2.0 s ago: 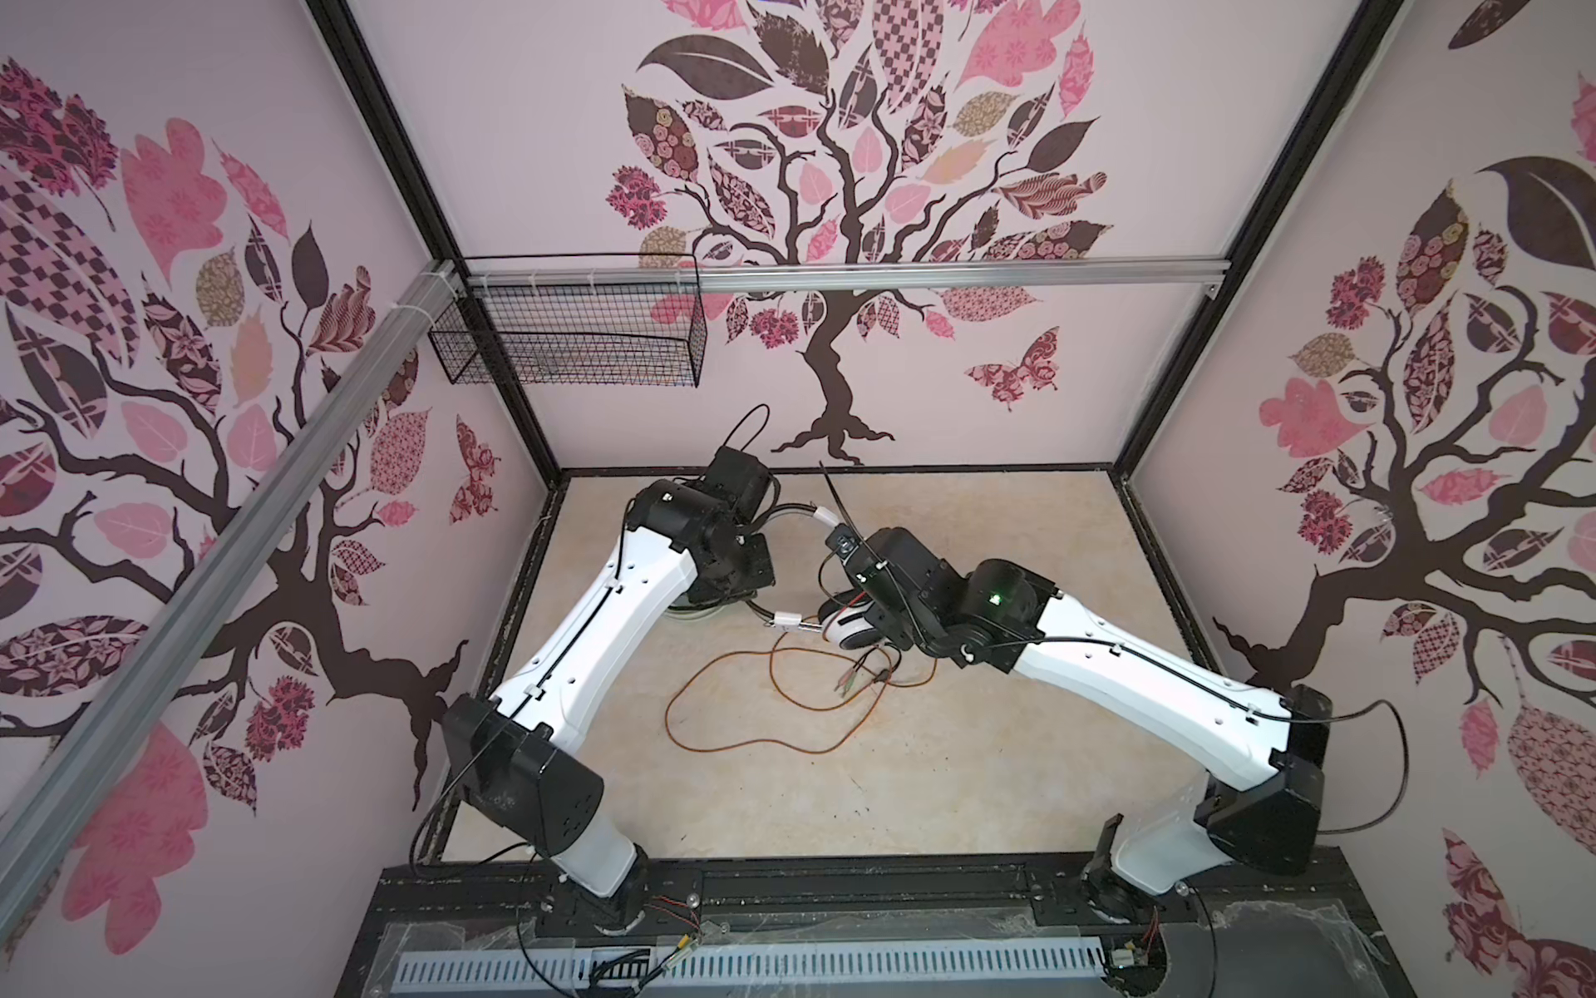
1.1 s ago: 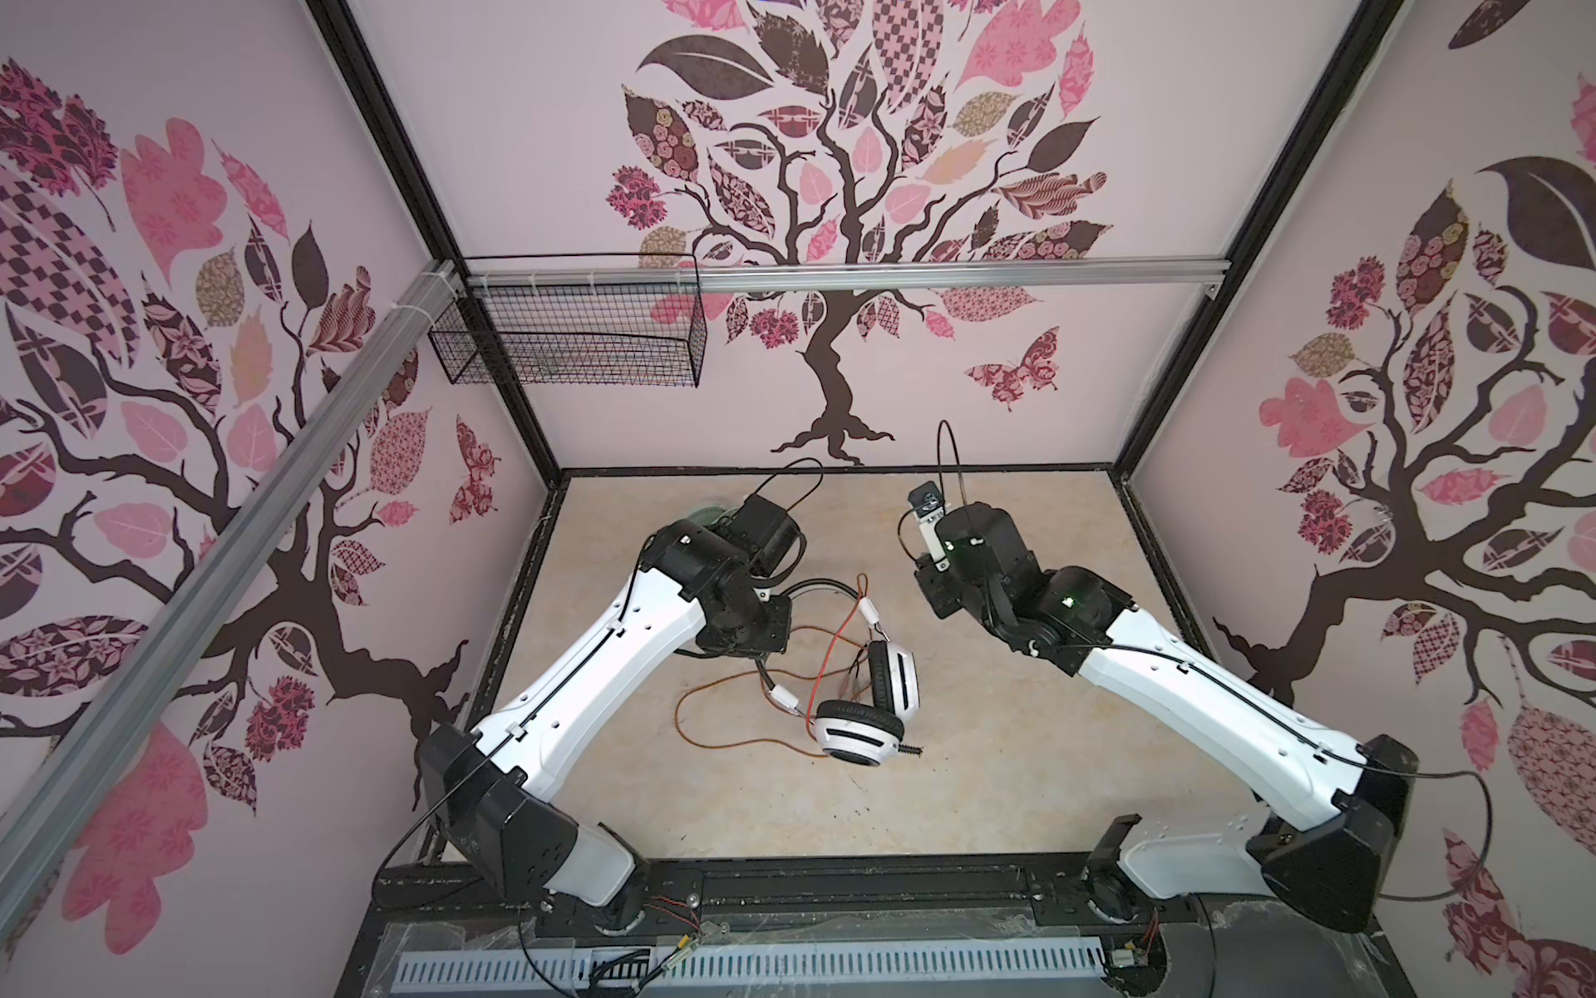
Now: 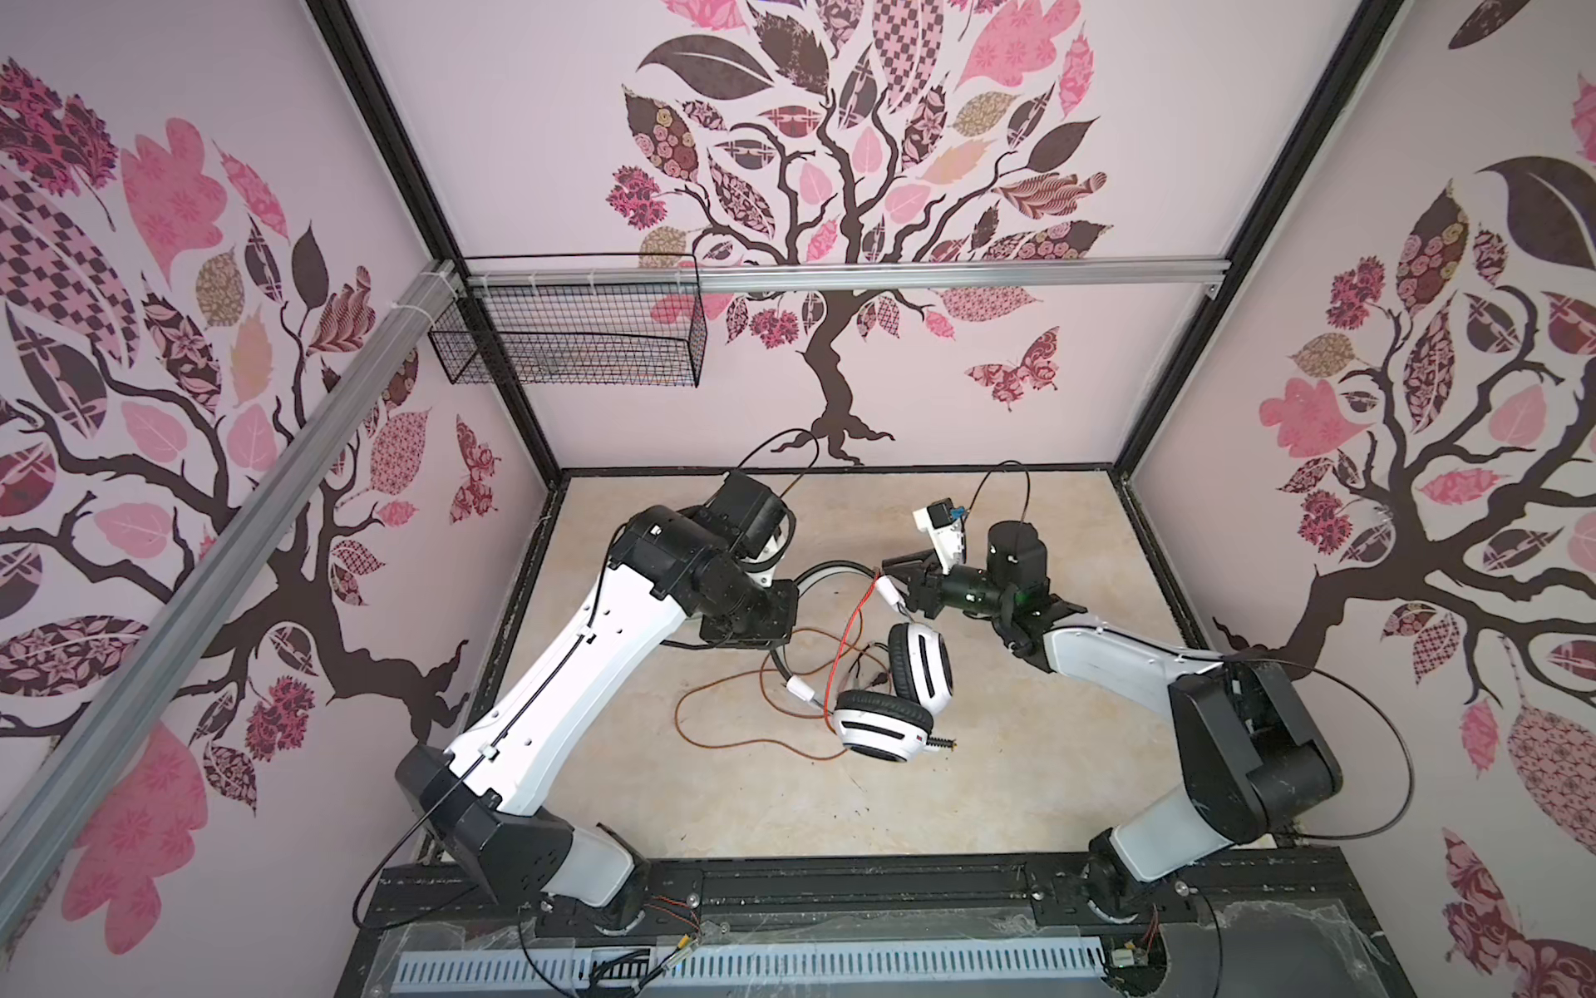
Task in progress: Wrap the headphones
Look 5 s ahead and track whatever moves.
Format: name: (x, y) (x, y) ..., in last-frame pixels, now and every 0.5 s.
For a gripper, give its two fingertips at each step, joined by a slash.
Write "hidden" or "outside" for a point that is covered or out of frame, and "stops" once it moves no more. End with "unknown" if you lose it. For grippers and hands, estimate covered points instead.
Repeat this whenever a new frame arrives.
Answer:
white and black headphones with orange cable: (870, 674) (873, 667) (875, 664) (875, 664) (878, 664) (878, 665) (878, 666) (876, 613) (874, 560) (875, 535) (878, 528)
robot's left gripper: (783, 638)/(784, 638) (782, 632)/(783, 632) (784, 631)/(785, 631) (785, 631)/(786, 631) (787, 634)/(788, 634) (787, 637)/(788, 637) (787, 637)/(788, 637) (785, 627)/(787, 626) (776, 542)/(778, 542) (786, 511)/(787, 511) (786, 509)/(788, 509)
robot's right gripper: (871, 575)/(881, 566) (897, 566)/(921, 552) (881, 614)/(898, 595) (874, 559)/(876, 558) (909, 538)/(912, 536) (938, 524)/(941, 522) (949, 530)/(952, 530) (923, 579)/(925, 578) (910, 630)/(942, 618) (909, 645)/(939, 641) (890, 602)/(903, 603)

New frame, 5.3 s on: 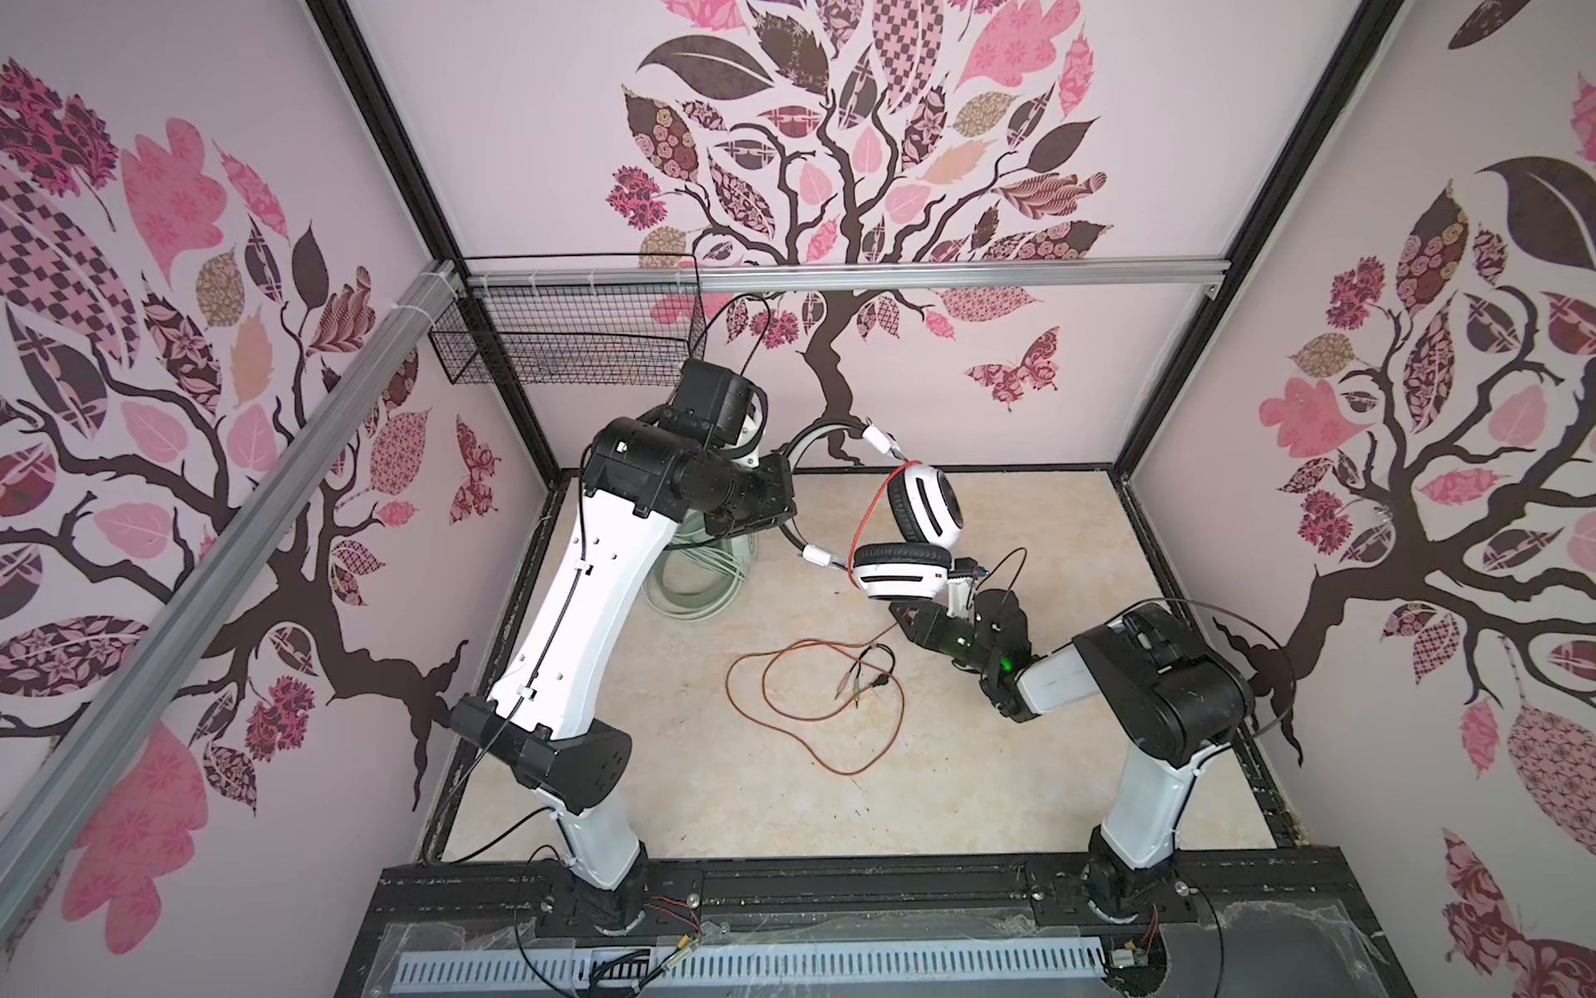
white and black headphones with orange cable: (880, 524) (880, 522) (881, 520) (883, 517) (881, 501) (861, 504) (830, 531) (809, 588) (801, 599) (788, 625) (796, 652)
robot's left gripper: (788, 510)/(789, 509) (787, 510)/(788, 509) (790, 508)/(791, 507) (790, 508)/(791, 507) (783, 504)/(784, 504) (791, 500)/(792, 500) (736, 535)/(738, 534) (717, 589)/(718, 589) (713, 586)/(715, 586) (687, 599)/(688, 599) (695, 612)/(696, 612)
robot's right gripper: (889, 606)/(898, 609) (867, 619)/(875, 623) (872, 633)/(877, 637) (869, 625)/(873, 628) (866, 666)/(868, 666) (826, 717)/(828, 716) (835, 746)/(837, 744) (835, 678)/(838, 675) (850, 627)/(853, 623) (912, 577)/(914, 575) (908, 553)/(910, 551)

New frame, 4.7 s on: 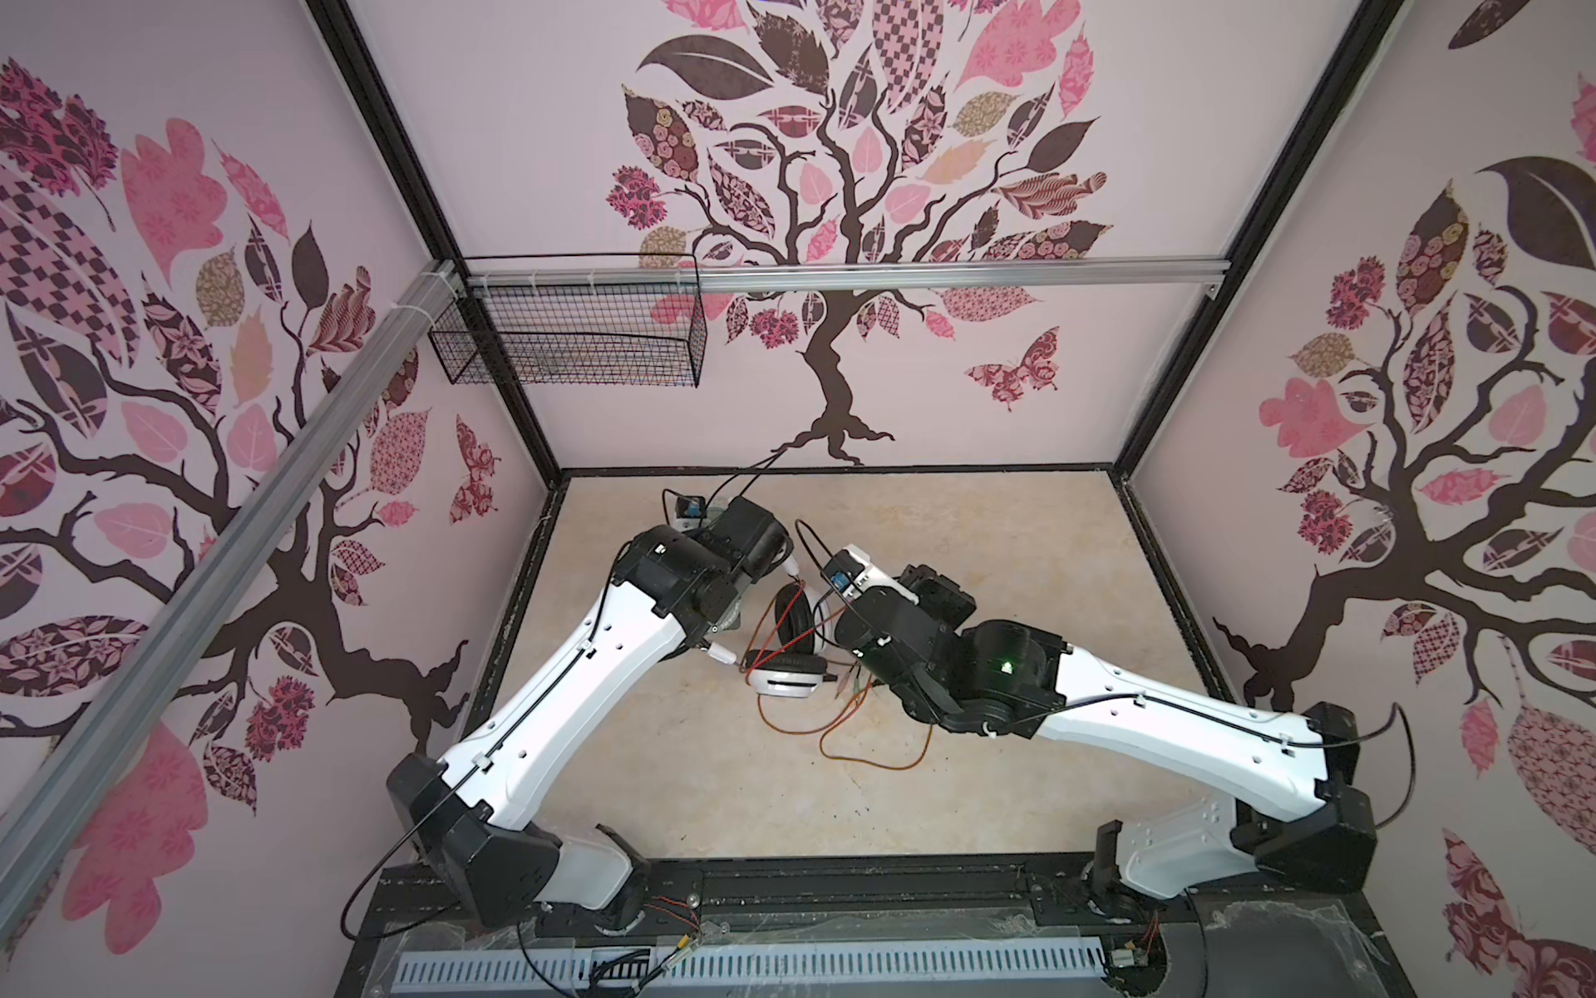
white and black headphones with orange cable: (783, 634) (806, 664) (835, 679) (852, 589) (831, 528) (823, 502) (805, 493) (788, 475) (783, 487) (756, 536) (783, 622)
robot's left gripper: (681, 600)/(682, 600) (702, 618)/(704, 619) (743, 613)/(744, 613) (740, 512)/(741, 511) (717, 483)/(719, 482) (705, 477)/(707, 477) (702, 474)/(704, 474) (694, 490)/(695, 489) (693, 516)/(694, 515) (654, 537)/(655, 536) (675, 594)/(676, 594)
robot's right gripper: (911, 570)/(913, 568) (893, 551)/(895, 549) (857, 582)/(864, 577) (815, 602)/(821, 598) (820, 642)/(826, 639) (843, 702)/(844, 702) (836, 757)/(837, 755) (803, 786)/(805, 783) (771, 802)/(772, 798) (833, 724)/(835, 720) (898, 625)/(901, 622)

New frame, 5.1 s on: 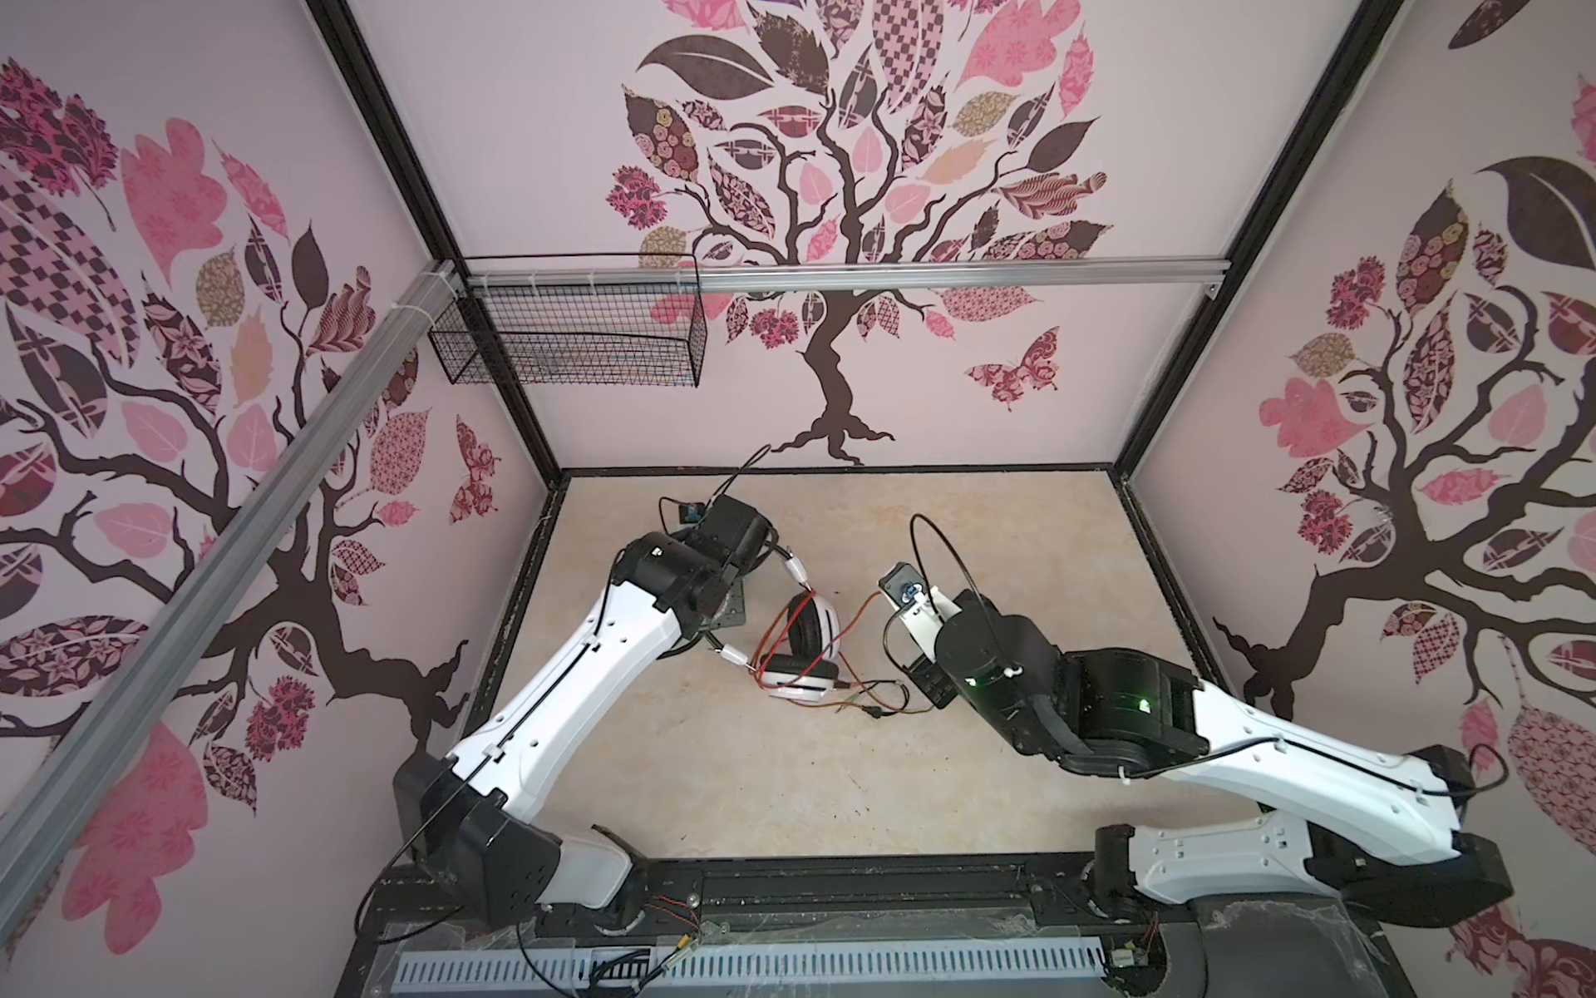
white and black headphones with orange cable: (790, 641) (830, 681) (830, 681) (832, 657) (833, 586) (829, 537) (824, 528) (821, 523) (828, 499) (837, 465) (827, 454)
robot's left gripper: (696, 604)/(697, 603) (741, 630)/(742, 630) (749, 636)/(750, 636) (741, 616)/(742, 616) (724, 540)/(725, 540) (725, 508)/(726, 508) (713, 498)/(714, 498) (713, 495)/(714, 495) (716, 492)/(717, 492) (741, 463)/(742, 462) (741, 463)/(742, 462)
robot's right gripper: (905, 609)/(908, 606) (904, 575)/(906, 573) (890, 594)/(893, 592) (890, 640)/(907, 629) (891, 649)/(926, 632) (894, 643)/(922, 638) (893, 616)/(917, 615) (890, 604)/(911, 603) (887, 607)/(889, 607) (856, 625)/(858, 625) (826, 704)/(829, 702)

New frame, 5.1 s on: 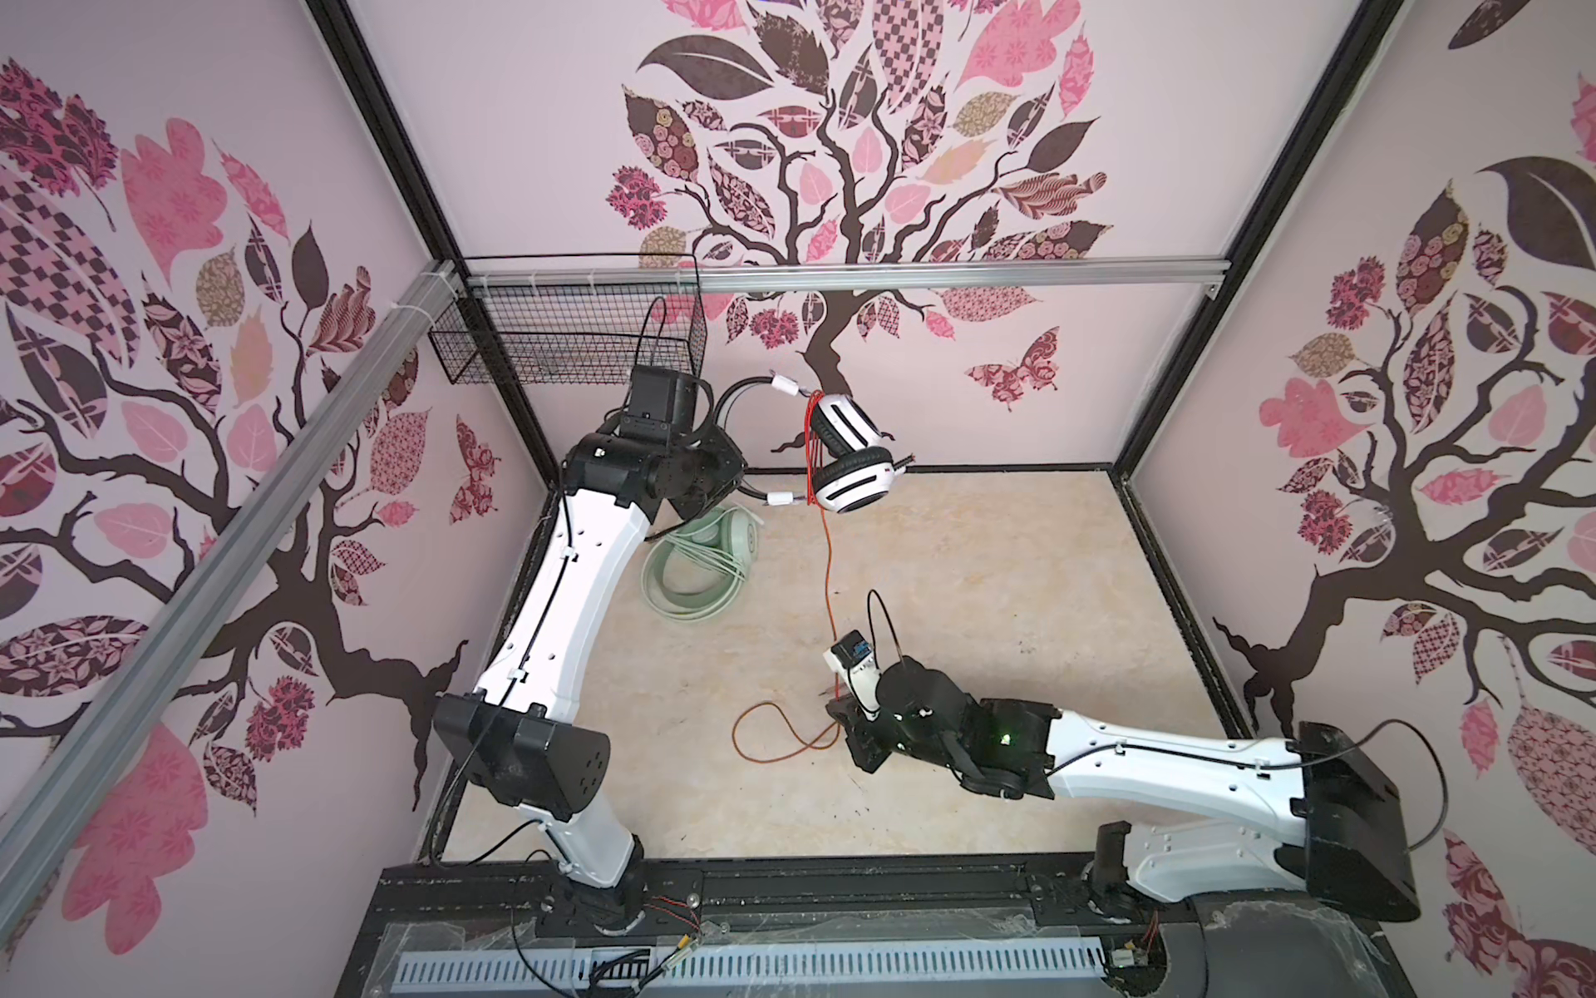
white and black headphones with orange cable: (825, 452) (798, 506) (775, 571) (779, 655) (804, 690) (820, 682) (831, 616) (845, 569) (841, 549) (820, 537) (809, 526)
robot's left gripper: (736, 473)/(737, 472) (711, 516)/(713, 515) (687, 553)/(688, 552) (699, 594)/(700, 594) (723, 633)/(725, 634) (739, 640)/(741, 640) (730, 580)/(731, 580) (758, 542)/(759, 542) (755, 527)/(756, 527) (730, 526)/(731, 525) (713, 516)/(715, 516)
robot's right gripper: (828, 709)/(830, 707) (804, 708)/(806, 705) (850, 663)/(853, 660) (903, 631)/(905, 628) (893, 609)/(895, 607) (870, 664)/(903, 643) (913, 673)/(940, 666) (899, 667)/(923, 664) (893, 669)/(914, 673) stops

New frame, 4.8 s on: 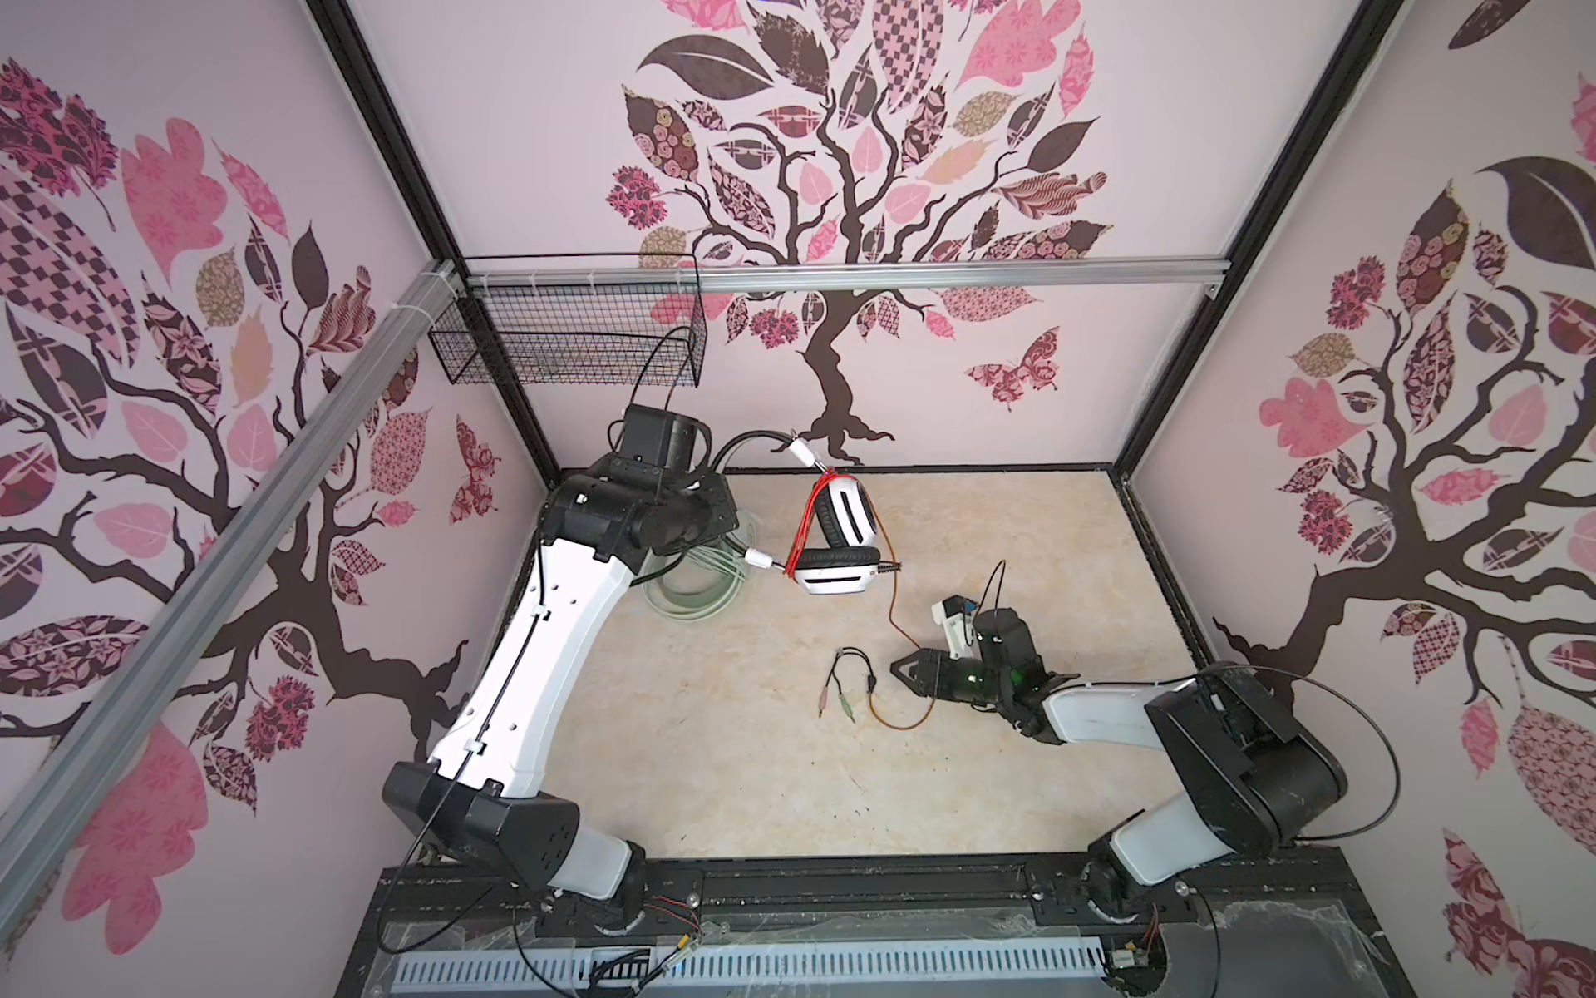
white and black headphones with orange cable: (815, 526) (795, 524) (795, 526) (786, 519) (784, 519) (782, 518) (778, 515) (775, 511) (781, 511) (794, 512) (782, 518)
robot's left gripper: (720, 514)/(722, 513) (702, 518)/(703, 517) (701, 521)/(702, 520) (697, 519)/(698, 518) (691, 518)/(692, 518) (686, 518)/(687, 517) (685, 517)/(686, 517) (681, 517)/(682, 516) (684, 517)/(686, 516) (710, 528)/(711, 527) (699, 532)/(700, 531)
robot's right gripper: (891, 668)/(910, 671) (887, 682)/(906, 684) (813, 656)/(834, 661) (789, 673)/(809, 684) (917, 738)/(944, 747) (929, 722)/(959, 729) (918, 730)/(945, 741) (905, 723)/(913, 727) (907, 716)/(910, 716) (834, 776)/(836, 774) (773, 774)/(775, 770)

